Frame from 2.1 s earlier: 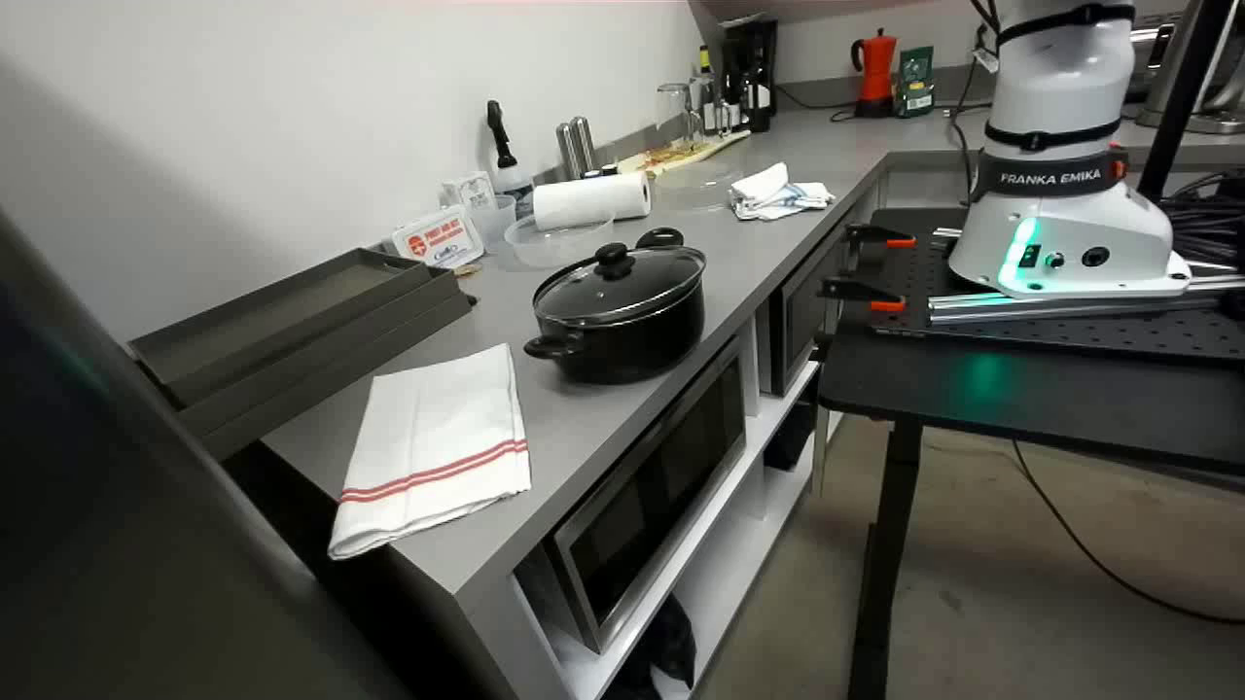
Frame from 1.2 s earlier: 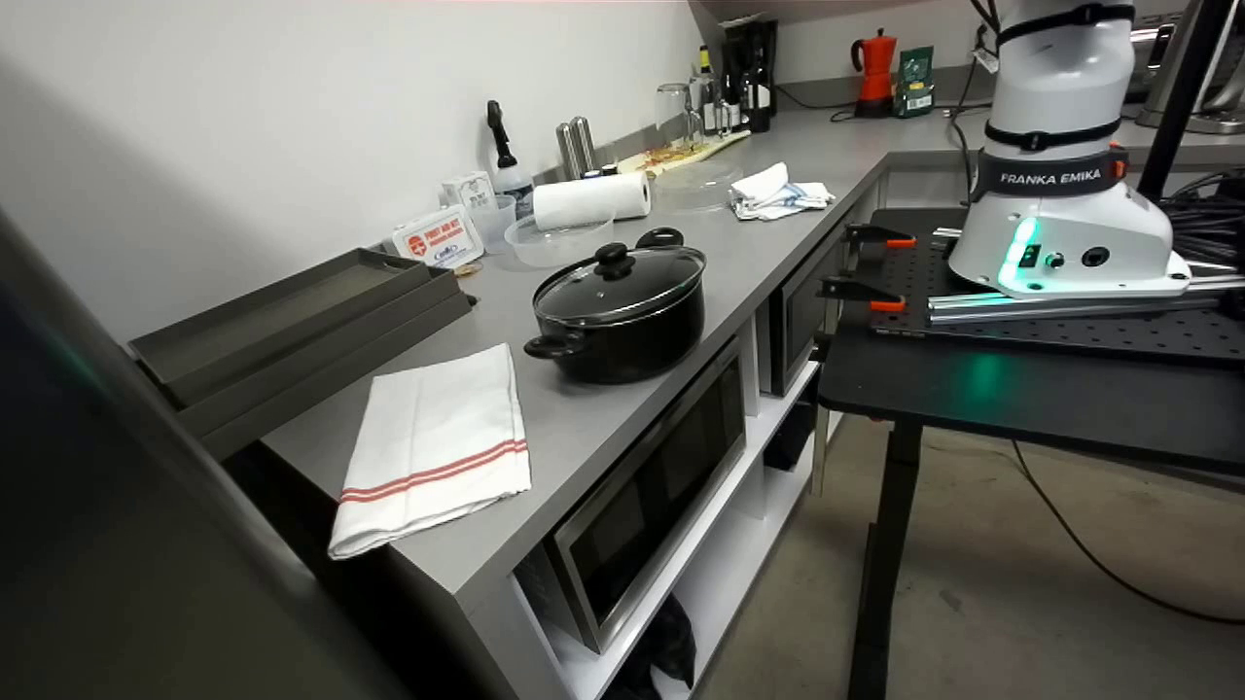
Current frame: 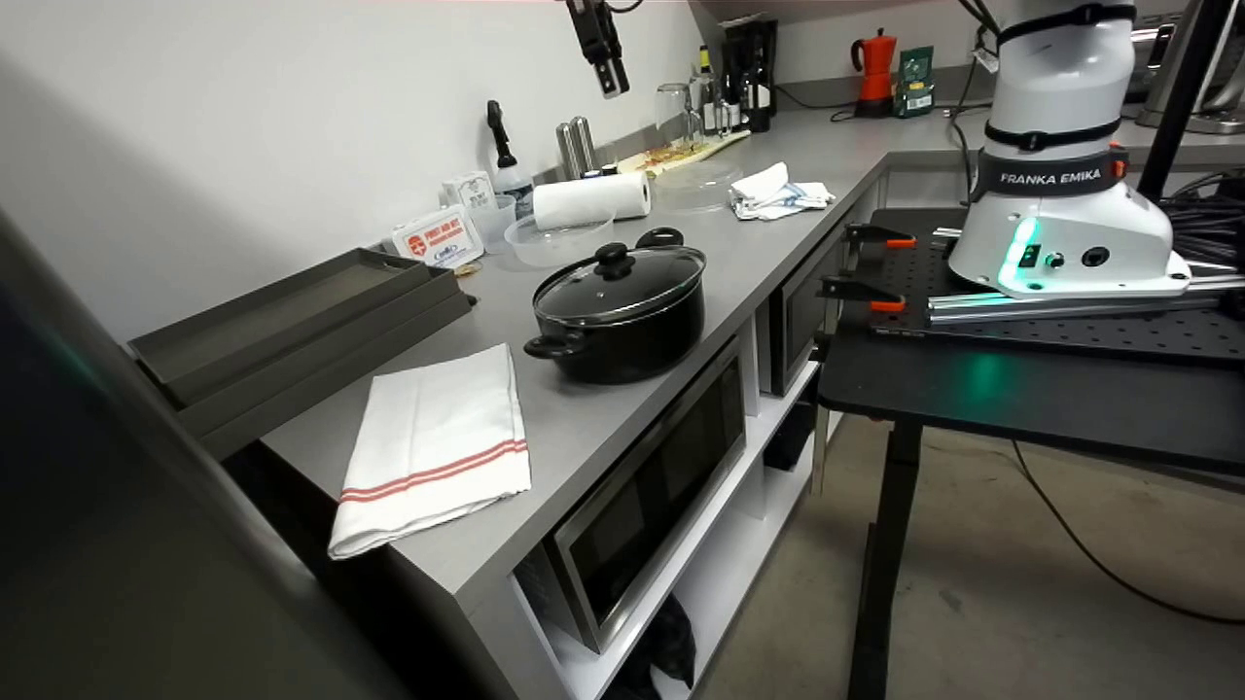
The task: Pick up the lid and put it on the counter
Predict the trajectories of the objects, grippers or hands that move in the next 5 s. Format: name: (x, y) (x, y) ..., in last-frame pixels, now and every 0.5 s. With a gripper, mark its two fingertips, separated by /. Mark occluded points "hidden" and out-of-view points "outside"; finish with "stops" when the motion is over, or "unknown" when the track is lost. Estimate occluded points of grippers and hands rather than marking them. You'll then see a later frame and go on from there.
gripper: (622, 93)/(614, 99) (607, 136)/(600, 141) (610, 175)/(604, 181) (613, 207)/(609, 214) (615, 227)/(613, 235) (619, 240)/(619, 247) (620, 247)/(621, 254) stops

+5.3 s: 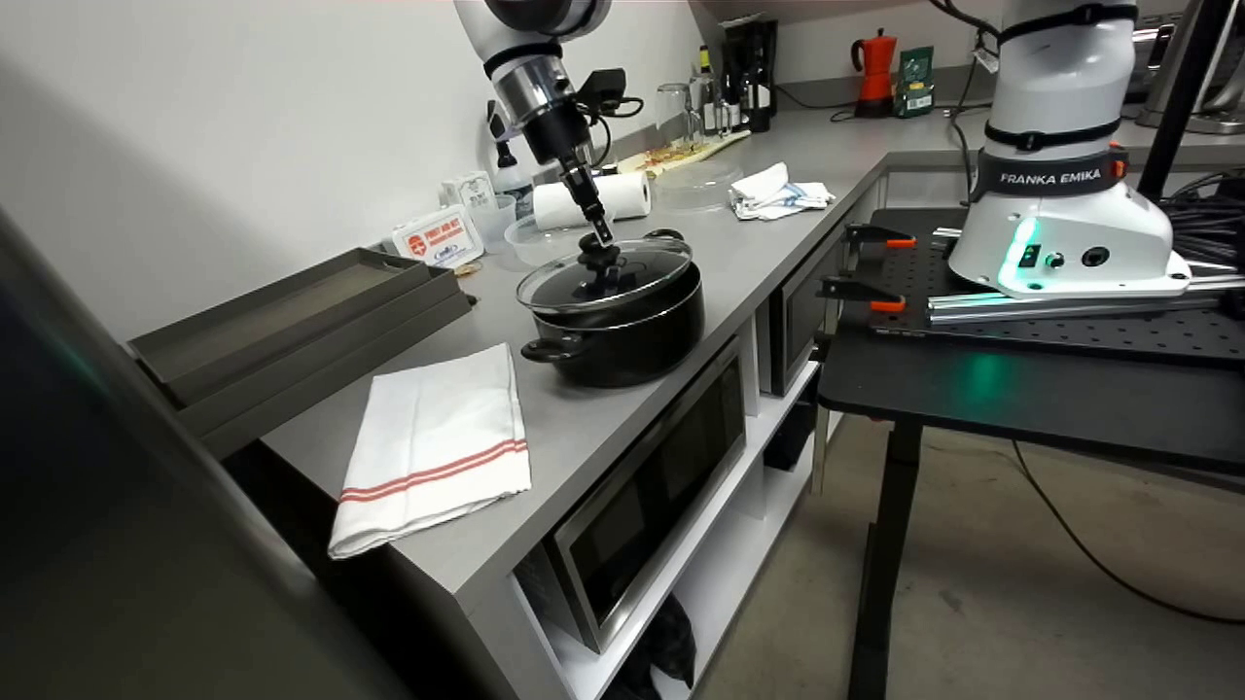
glass lid with black knob: (605, 274) (595, 248) (586, 223) (581, 201) (594, 198) (611, 195) (639, 196) (663, 203) (679, 222) (684, 236) (682, 239)
gripper: (609, 243)/(611, 246) (597, 222)/(596, 225) (589, 197)/(584, 199) (592, 179)/(584, 180) (604, 177)/(594, 178) (623, 173)/(612, 173) (650, 171)/(637, 171) (681, 185)/(667, 186) (694, 204)/(680, 205) (696, 221)/(681, 224) (694, 225)/(678, 228)

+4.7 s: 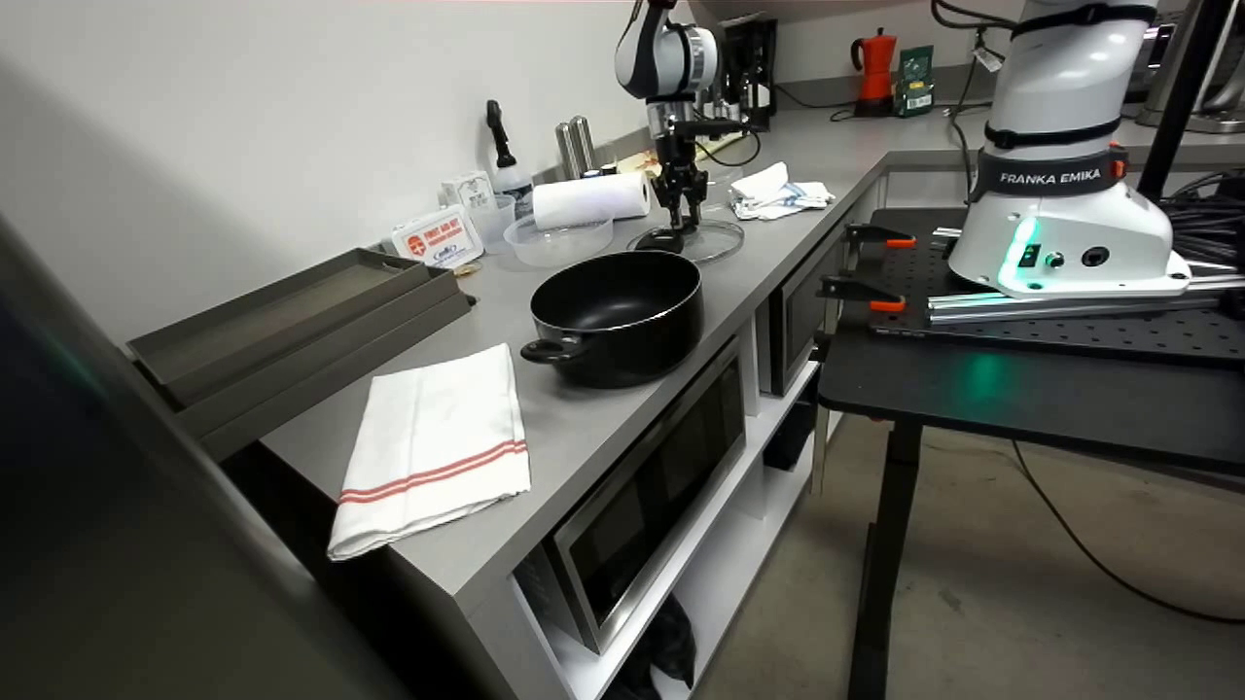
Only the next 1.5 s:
gripper: (696, 225)/(681, 229) (692, 224)/(677, 228) (694, 213)/(664, 220) (686, 188)/(654, 195)

